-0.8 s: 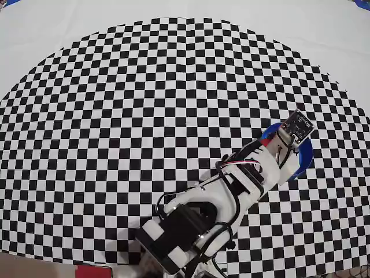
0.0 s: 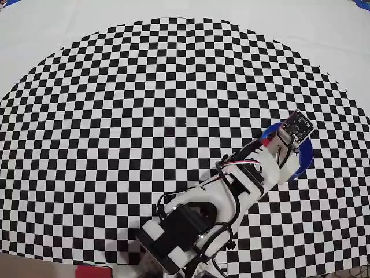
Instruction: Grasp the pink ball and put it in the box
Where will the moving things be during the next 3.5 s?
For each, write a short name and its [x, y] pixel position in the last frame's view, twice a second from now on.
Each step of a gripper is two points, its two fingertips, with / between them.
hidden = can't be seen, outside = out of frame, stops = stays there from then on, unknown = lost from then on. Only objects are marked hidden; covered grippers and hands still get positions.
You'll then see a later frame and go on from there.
gripper: [317, 125]/[308, 118] [318, 124]/[306, 115] [319, 122]/[300, 105] [299, 70]/[298, 70] [241, 60]/[241, 60] [181, 98]/[181, 98] [178, 124]/[178, 124] [179, 125]/[179, 125]

